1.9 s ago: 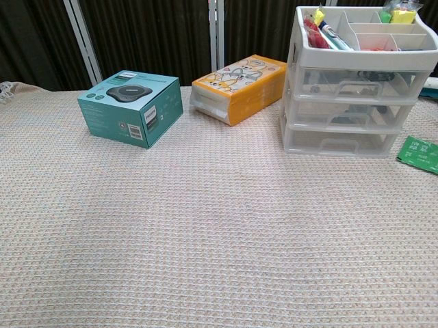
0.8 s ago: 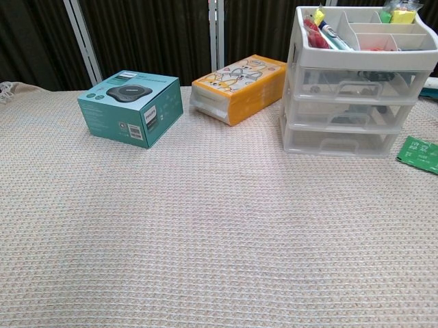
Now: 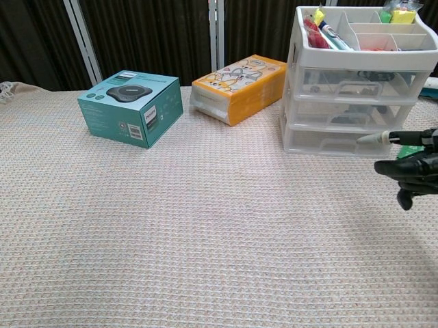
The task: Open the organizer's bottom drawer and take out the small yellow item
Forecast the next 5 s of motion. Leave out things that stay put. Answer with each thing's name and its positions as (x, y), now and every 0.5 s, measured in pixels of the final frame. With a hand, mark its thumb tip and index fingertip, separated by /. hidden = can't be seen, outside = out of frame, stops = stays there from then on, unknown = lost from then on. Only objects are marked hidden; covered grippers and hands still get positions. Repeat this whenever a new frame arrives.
clear plastic drawer: (337, 128) (337, 128) (337, 128) (337, 128) (337, 128) (337, 128) (337, 128) (337, 128) (334, 128) (333, 137) (333, 137)
robot hand: (357, 141)/(375, 166) (333, 155)/(343, 166) (320, 159)/(322, 159) (321, 153)/(314, 150) (324, 154)/(319, 147) (324, 153)/(322, 144) (323, 152)/(322, 141) (322, 149)/(322, 138) (317, 153)/(318, 141) (313, 162)/(318, 153) (317, 159)/(320, 149)

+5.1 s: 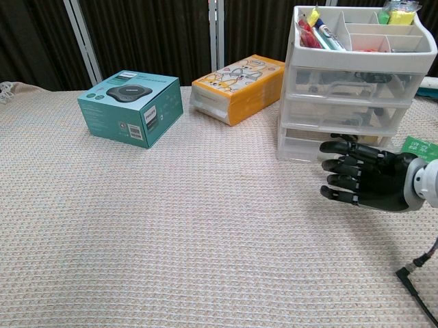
clear plastic drawer: (333, 137) (333, 137) (333, 137) (333, 137) (334, 140) (335, 151) (338, 164) (339, 169) stops
small yellow eraser: (368, 137) (368, 137) (368, 137) (368, 137) (369, 139) (373, 149) (378, 160) (379, 165) stops
robot hand: (318, 158)/(320, 148) (334, 150)/(338, 171) (374, 131)/(376, 175) (359, 141)/(365, 178) (356, 156)/(361, 179) (358, 171)/(365, 191) (362, 186)/(373, 209) (361, 185)/(374, 217) (364, 161)/(377, 205) (369, 145)/(376, 179) (365, 148)/(368, 170)

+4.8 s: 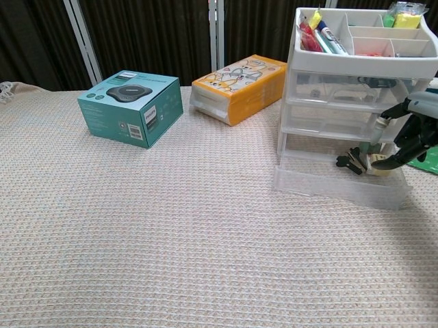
robot hand: (372, 144)/(372, 165) (354, 153)/(363, 177) (352, 152)/(359, 174) (349, 152)/(356, 171) (350, 156)/(354, 169) (349, 146)/(358, 161) (352, 132)/(377, 158) (361, 129)/(400, 161) (373, 152)/(413, 171) (376, 152)/(413, 168) (379, 154)/(417, 171)

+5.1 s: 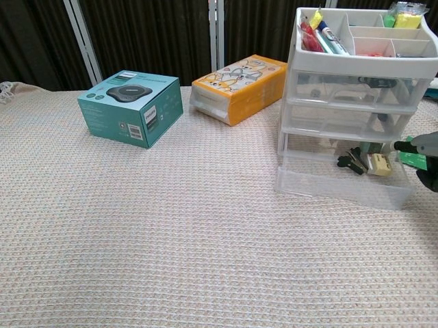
small yellow eraser: (381, 165) (373, 174) (368, 180) (368, 180) (368, 180) (368, 180) (368, 180) (368, 180) (368, 180) (370, 181) (377, 183)
robot hand: (380, 154)/(417, 172) (372, 162)/(410, 180) (365, 145)/(403, 179) (372, 120)/(403, 158) (365, 133)/(394, 162) (352, 148)/(382, 172) (348, 153)/(378, 176) (350, 161)/(380, 181) (354, 167)/(381, 186) (360, 173)/(380, 191) (370, 176)/(381, 195)

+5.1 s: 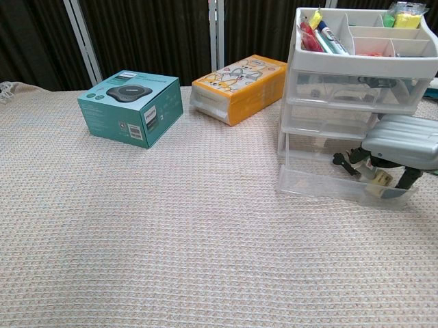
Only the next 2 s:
small yellow eraser: (378, 183) (381, 173) (404, 151) hidden hidden
robot hand: (372, 177)/(382, 195) (375, 167)/(384, 185) (399, 143)/(405, 164) outside outside

